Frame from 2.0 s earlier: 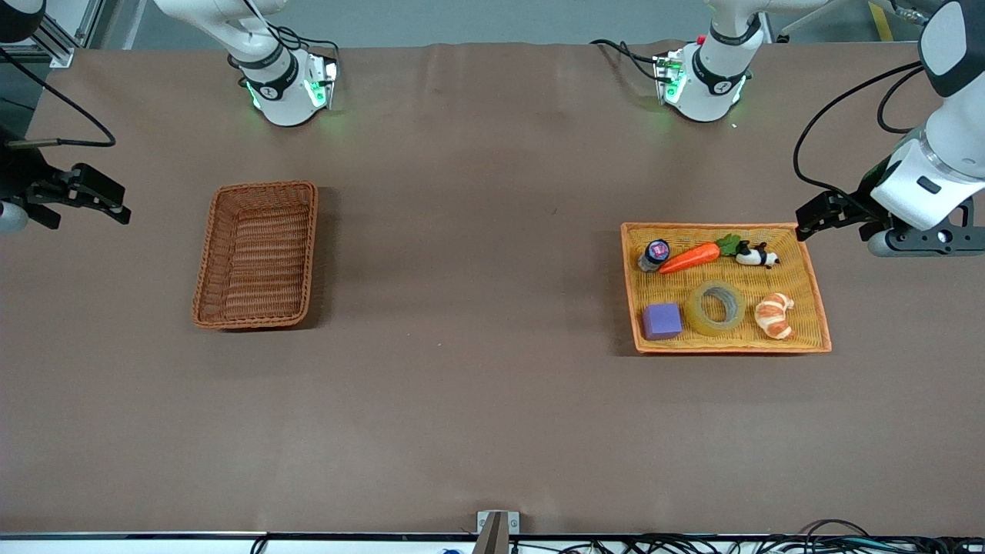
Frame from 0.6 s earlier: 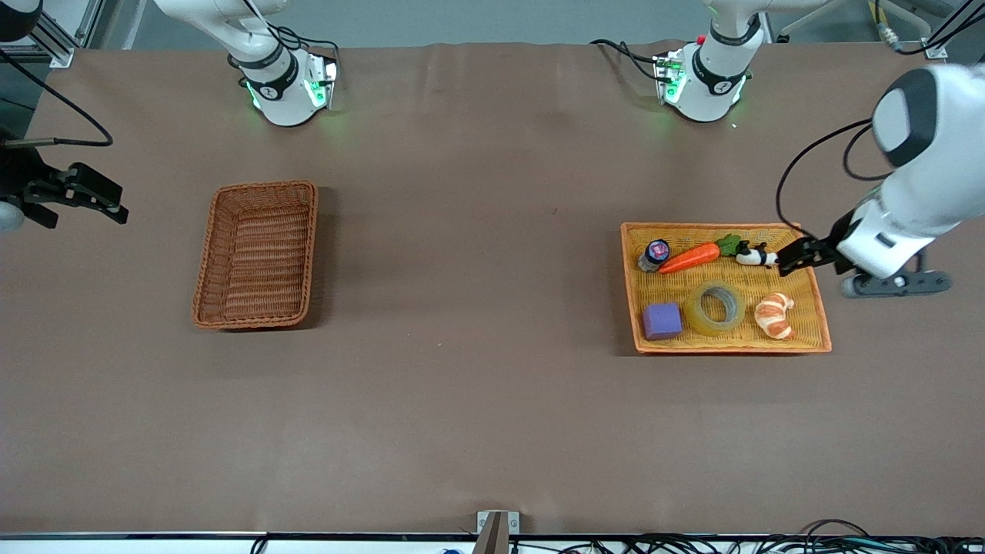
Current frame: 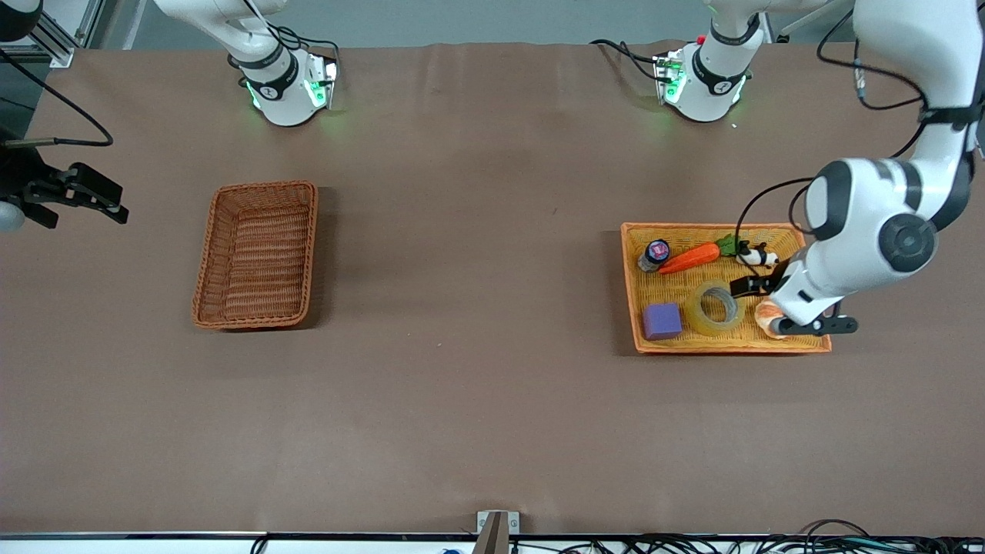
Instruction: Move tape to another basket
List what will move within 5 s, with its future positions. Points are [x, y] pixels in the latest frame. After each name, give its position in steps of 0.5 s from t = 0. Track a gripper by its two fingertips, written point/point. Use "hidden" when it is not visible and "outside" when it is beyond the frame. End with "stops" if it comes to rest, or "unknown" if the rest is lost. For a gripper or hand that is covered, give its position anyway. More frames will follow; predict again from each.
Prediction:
yellow tape roll: [714, 308] [714, 308] [714, 308] [714, 308] [713, 311] [678, 295] [544, 275] [469, 255] [446, 256] [428, 257] [428, 257]
robot's left gripper: [734, 295]/[779, 293] [713, 309]/[754, 307] [706, 307]/[743, 306] [713, 310]/[734, 310] [727, 314]/[737, 314] [693, 299]/[704, 300] [558, 279]/[569, 279] [484, 259]/[493, 260] [444, 255]/[455, 257] [431, 266]/[469, 269] [548, 280]/[600, 276]
robot's right gripper: [58, 222]/[123, 218] [57, 222]/[122, 218] [59, 222]/[124, 218] [57, 222]/[121, 218] [57, 221]/[121, 218] [56, 221]/[121, 218] [61, 227]/[124, 224] [63, 229]/[126, 226] [65, 231]/[127, 227] [79, 237]/[141, 233] [239, 263]/[292, 256]

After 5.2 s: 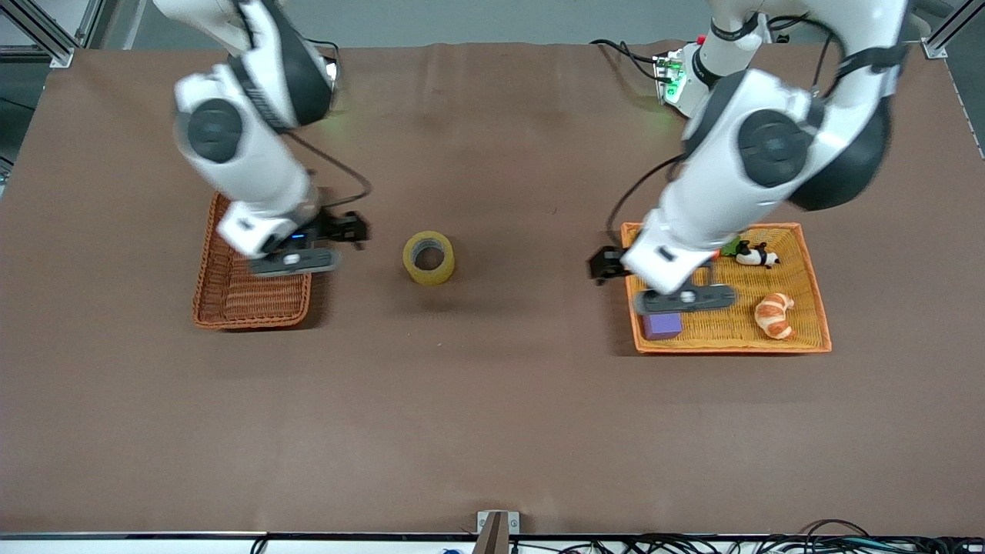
yellow tape roll: [428, 257] [428, 257] [428, 257] [428, 257] [424, 260] [386, 274] [327, 266] [265, 255] stops
robot's left gripper: [599, 280]/[652, 277] [708, 253]/[765, 251] [758, 219]/[817, 216] [764, 215]/[822, 213] [783, 219]/[840, 218] [777, 231]/[834, 230] stops
robot's right gripper: [308, 252]/[357, 246] [393, 255]/[433, 253] [394, 253]/[432, 249] [398, 254]/[430, 251] [401, 263]/[410, 263] [363, 275]/[373, 276] [238, 271]/[249, 270] [228, 259]/[238, 257] [238, 254]/[250, 252] [203, 281]/[240, 276] [107, 280]/[167, 276]

